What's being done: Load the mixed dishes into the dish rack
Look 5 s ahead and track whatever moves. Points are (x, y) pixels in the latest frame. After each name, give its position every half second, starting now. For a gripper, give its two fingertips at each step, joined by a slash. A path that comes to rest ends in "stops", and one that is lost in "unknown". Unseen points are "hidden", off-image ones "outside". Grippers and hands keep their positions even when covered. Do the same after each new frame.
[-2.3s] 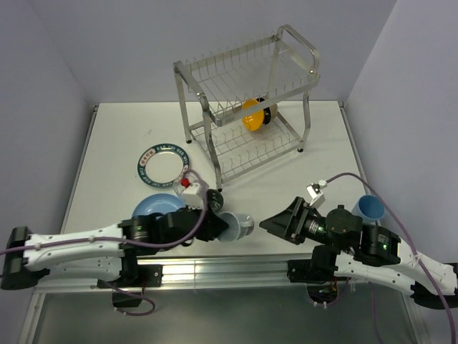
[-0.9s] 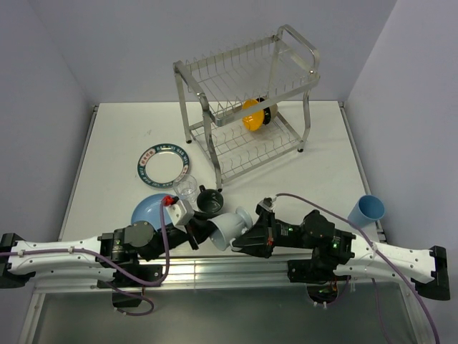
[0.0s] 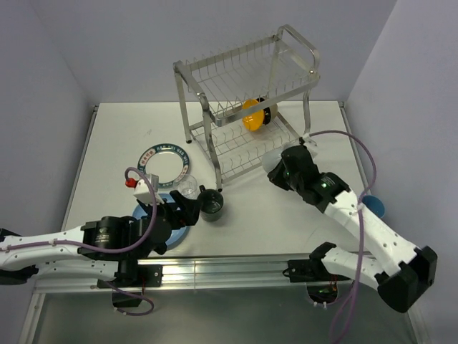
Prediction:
pale blue footed mug: (276, 161) (267, 149) hidden hidden hidden (278, 133) stops
dark green mug: (211, 204) (211, 204) (211, 204) (211, 204) (211, 204) (215, 207) (227, 219) (234, 229) (233, 233) (227, 230) (218, 235)
robot's left gripper: (178, 203)/(200, 200) (184, 202)/(208, 200) (190, 198)/(213, 196) (196, 202)/(217, 200) (194, 207)/(214, 204) (204, 209)/(209, 208) (218, 215)/(219, 215) (230, 229)/(231, 229) (236, 227)/(236, 227) (232, 228)/(232, 228) (218, 235)/(218, 234)
robot's right gripper: (270, 174)/(273, 176) (262, 156)/(265, 157) (268, 151)/(270, 152) (273, 148)/(275, 148) (266, 142)/(287, 148) (270, 150)/(292, 159) (272, 170)/(294, 176) (258, 200)/(271, 193) (256, 210)/(260, 201) (259, 203)/(267, 192) (248, 192)/(264, 177)

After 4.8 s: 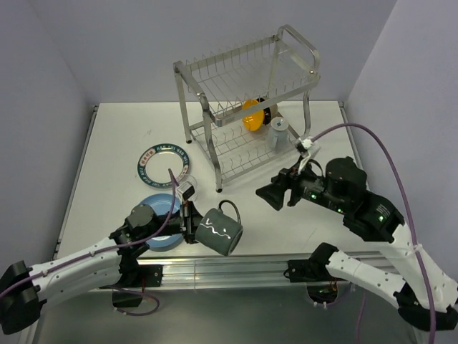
dark green mug: (219, 230) (215, 244) (196, 270) (198, 275) (190, 279) (186, 284) (183, 286) (179, 289) (175, 291) (175, 290) (182, 286)
robot's left gripper: (222, 232)/(222, 232) (214, 248)/(214, 247) (198, 269)/(198, 269) (196, 276)/(197, 275) (190, 278)/(190, 277) (185, 281)/(186, 281) (184, 283)/(184, 282) (181, 286)/(182, 285) (177, 291)/(178, 291) (177, 291)/(180, 288) (180, 282)/(191, 270)
robot's right gripper: (256, 190)/(270, 179) (248, 203)/(264, 180) (249, 236)/(256, 213) (241, 250)/(245, 236) (225, 269)/(228, 255) (215, 277)/(215, 266) (202, 273)/(200, 264) (196, 266)/(195, 258) (193, 265)/(192, 264) (193, 265)/(193, 264) (198, 267)/(198, 265)

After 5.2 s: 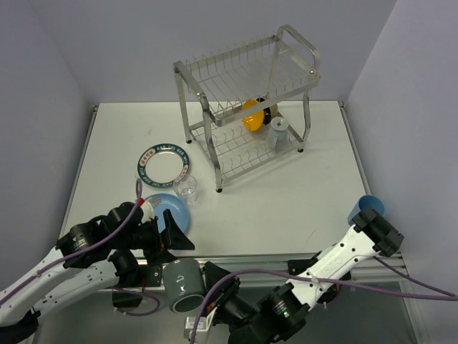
dark green mug: (185, 285) (236, 208) (260, 166) (252, 150) (238, 142) (231, 134) (229, 123) stops
robot's left gripper: (177, 259)/(194, 246) (162, 216)/(182, 204) (162, 214)/(181, 202) (155, 211)/(174, 199) (152, 212)/(171, 200) (149, 212)/(169, 200) (150, 211)/(169, 200) (156, 210)/(175, 199) (163, 210)/(185, 198) (165, 197)/(187, 189) (175, 182)/(192, 179)
robot's right gripper: (205, 266)/(205, 263) (253, 208)/(257, 205) (263, 189)/(267, 188) (249, 174)/(252, 174) (239, 158)/(242, 158) (232, 145)/(234, 145) (232, 133)/(235, 132) (233, 133)/(236, 132) (230, 142)/(242, 140) (233, 152)/(251, 153) (230, 168)/(249, 171)

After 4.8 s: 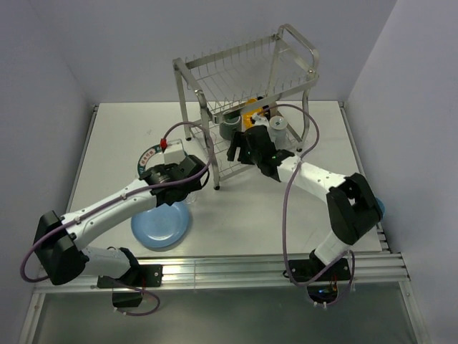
clear drinking glass: (186, 188) (186, 189) (186, 193) (190, 187) (207, 185) (218, 181) (219, 183) (220, 185) (223, 185) (239, 173) (256, 152)
blue plate: (160, 221) (160, 222) (155, 227) stops
robot's left gripper: (171, 186)/(192, 181) (181, 185)/(198, 182) (192, 190)/(194, 190) (194, 180)/(194, 180) (205, 180)/(206, 180) (213, 177)/(213, 177) (214, 177)/(214, 177) (215, 178)/(215, 178) (218, 179)/(217, 178) (196, 183)/(203, 171) (188, 197)/(203, 186)
robot's right gripper: (228, 153)/(247, 155) (247, 179)/(264, 183) (266, 185)/(283, 188) (254, 192)/(268, 195) (244, 191)/(245, 195) (231, 192)/(229, 199) (231, 187)/(232, 189) (230, 186)/(234, 182) (230, 182)/(235, 179) (241, 170)/(254, 172) (250, 145)/(266, 149)

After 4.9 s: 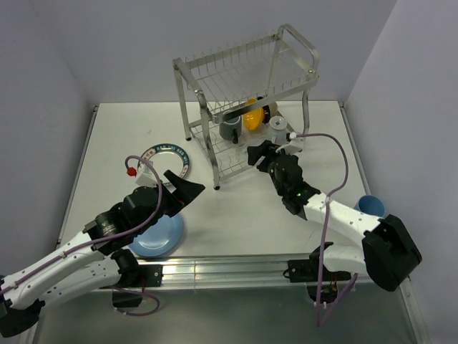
clear drinking glass: (256, 153) (253, 143) stops
blue plastic cup: (366, 211) (366, 211) (366, 211) (366, 211) (366, 211) (366, 211) (363, 208) (335, 198) (270, 186) (238, 178) (219, 174)
robot's left gripper: (188, 197)/(203, 186) (191, 201)/(207, 191) (195, 203)/(211, 194) (201, 206)/(217, 198) (203, 212)/(219, 204) (205, 216)/(221, 209) (206, 219)/(223, 212) (200, 209)/(218, 203) (209, 198)/(227, 200) (196, 198)/(206, 191) (202, 190)/(198, 174)
robot's right gripper: (251, 147)/(266, 151) (242, 135)/(259, 137) (247, 137)/(264, 138) (249, 138)/(272, 140) (310, 147)/(330, 164) (353, 178)/(370, 199) (349, 194)/(358, 205) (332, 173)/(332, 173) (265, 172)/(265, 172) (254, 173)/(254, 173) (225, 173)/(225, 173)

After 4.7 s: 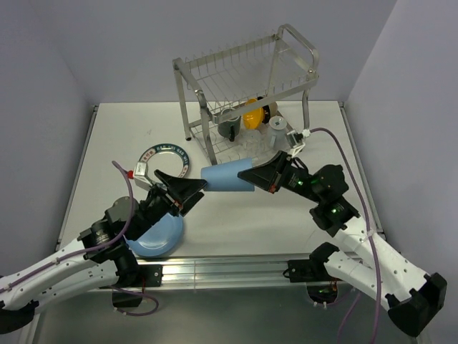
blue plastic cup: (228, 176) (211, 173) (206, 177) (201, 181) (193, 183) (180, 181) (164, 168) (165, 147) (187, 132) (202, 129) (212, 136)
robot's left gripper: (202, 192)/(205, 180) (197, 186)/(189, 169) (193, 186)/(185, 168) (192, 187)/(185, 168) (189, 184)/(184, 171) (162, 173)/(165, 160) (141, 173)/(157, 162) (153, 140)/(167, 132) (174, 128)/(187, 124) (190, 121)/(203, 121) (199, 128)/(212, 129)
robot's right gripper: (239, 172)/(239, 172) (216, 172)/(216, 172) (209, 177)/(209, 177) (204, 183)/(204, 183) (194, 188)/(194, 188) (204, 188)/(224, 180) (277, 175)/(291, 177) (297, 179)/(312, 183) (304, 180)/(318, 184) stops

